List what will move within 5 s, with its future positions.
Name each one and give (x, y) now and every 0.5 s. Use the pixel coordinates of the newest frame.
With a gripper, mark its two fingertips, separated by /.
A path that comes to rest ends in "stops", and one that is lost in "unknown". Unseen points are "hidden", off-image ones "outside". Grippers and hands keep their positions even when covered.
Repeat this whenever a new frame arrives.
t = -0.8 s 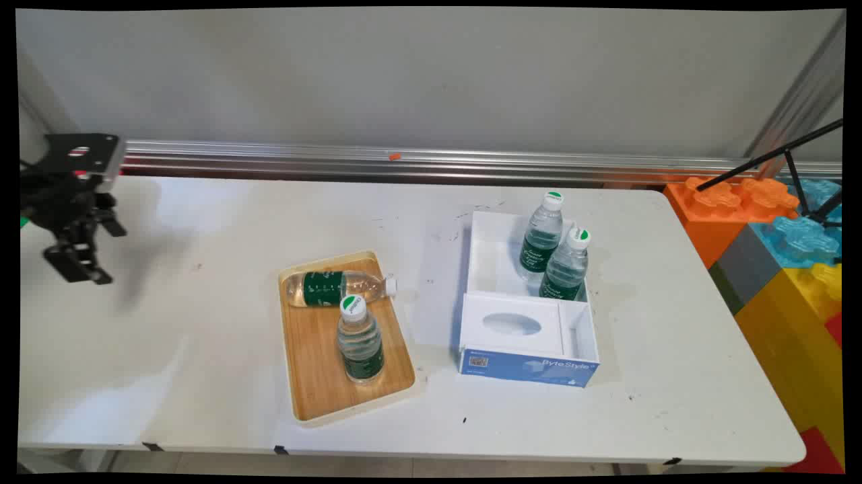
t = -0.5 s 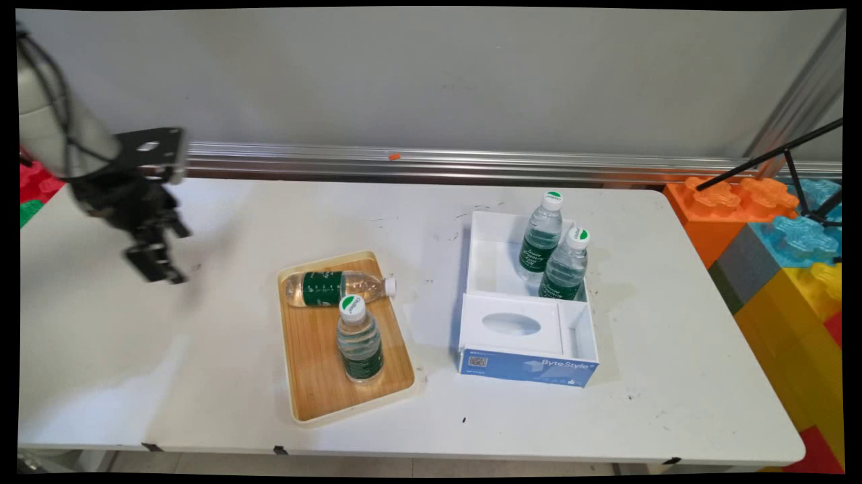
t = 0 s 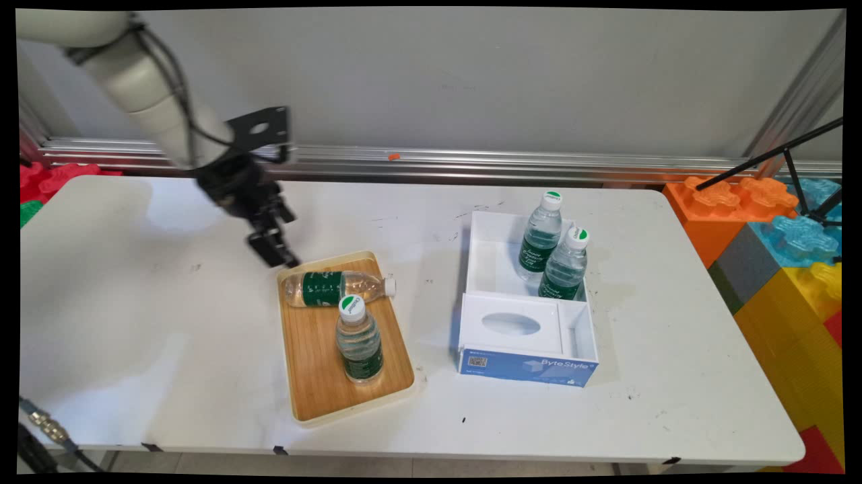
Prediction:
black two-finger gripper: (294, 265)/(290, 219) (368, 243)/(359, 203) (443, 231)/(431, 195) (503, 224)/(487, 191) (524, 229)/(508, 198) (534, 237)/(519, 205) (543, 241)/(528, 210) (548, 244)/(535, 213) (551, 244)/(542, 219) (554, 244)/(546, 224) (560, 235)/(552, 216)

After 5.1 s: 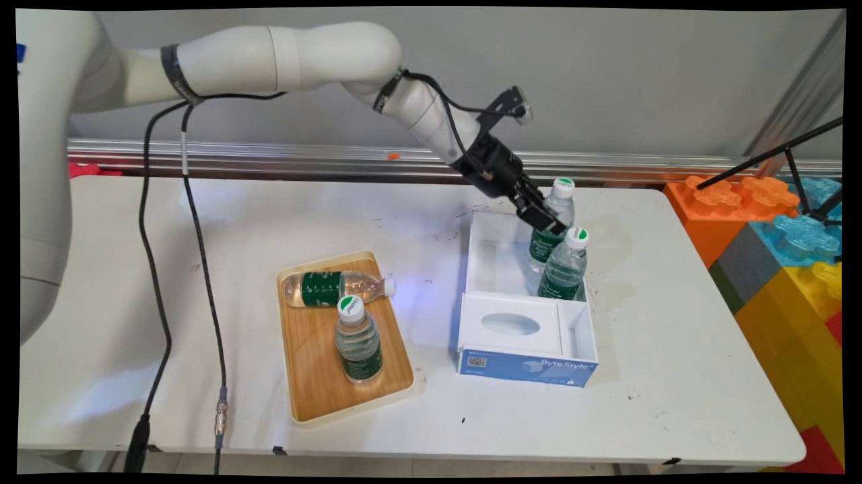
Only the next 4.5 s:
water bottle with green label: (551, 227) (546, 203) (483, 185) (415, 167) (330, 180) (292, 224) (303, 257) (320, 281) (335, 292) (343, 297)
black two-finger gripper: (562, 231)/(554, 212) (555, 205)/(547, 187) (492, 184)/(484, 167) (423, 163)/(417, 147) (333, 177)/(331, 159) (290, 222)/(296, 199) (298, 259)/(305, 233) (315, 285)/(322, 258) (331, 299)/(337, 271) (339, 305)/(345, 277)

